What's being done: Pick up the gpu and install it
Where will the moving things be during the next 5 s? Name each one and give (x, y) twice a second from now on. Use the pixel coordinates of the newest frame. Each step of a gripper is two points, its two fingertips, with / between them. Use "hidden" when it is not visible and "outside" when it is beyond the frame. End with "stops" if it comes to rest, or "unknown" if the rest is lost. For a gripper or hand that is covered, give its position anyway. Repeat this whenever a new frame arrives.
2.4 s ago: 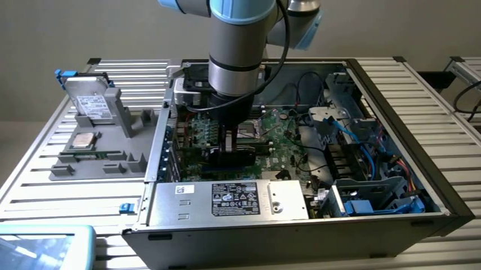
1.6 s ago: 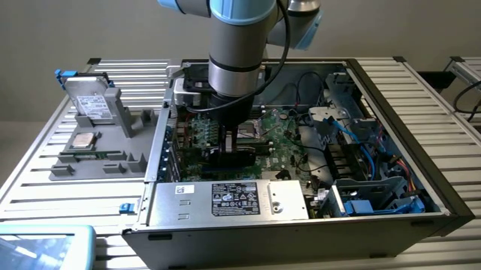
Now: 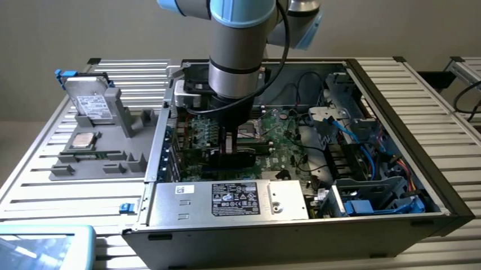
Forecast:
gripper: (223, 156)/(223, 163) (223, 156)/(223, 163) (223, 156)/(223, 163) (223, 156)/(223, 163) (223, 156)/(223, 164) (223, 153)/(224, 165) (224, 148)/(224, 160) (224, 143)/(224, 155) stops

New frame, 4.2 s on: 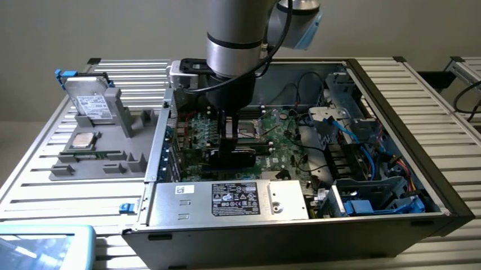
gripper: (224, 142)/(224, 154) (224, 142)/(224, 154) (224, 142)/(224, 154) (224, 145)/(224, 151) (225, 147)/(225, 147) (223, 146)/(223, 147) (216, 145)/(216, 146) (213, 144)/(213, 145) (212, 145)/(212, 146) (212, 147)/(212, 148) (213, 142)/(213, 143)

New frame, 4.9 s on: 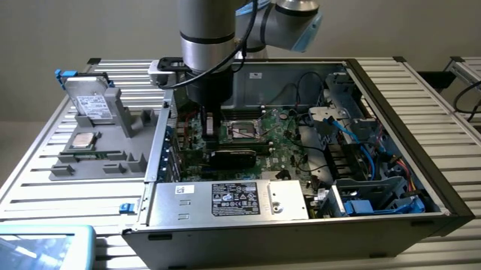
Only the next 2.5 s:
gripper: (212, 144)/(212, 145) (220, 142)/(220, 142) (224, 146)/(224, 146) stops

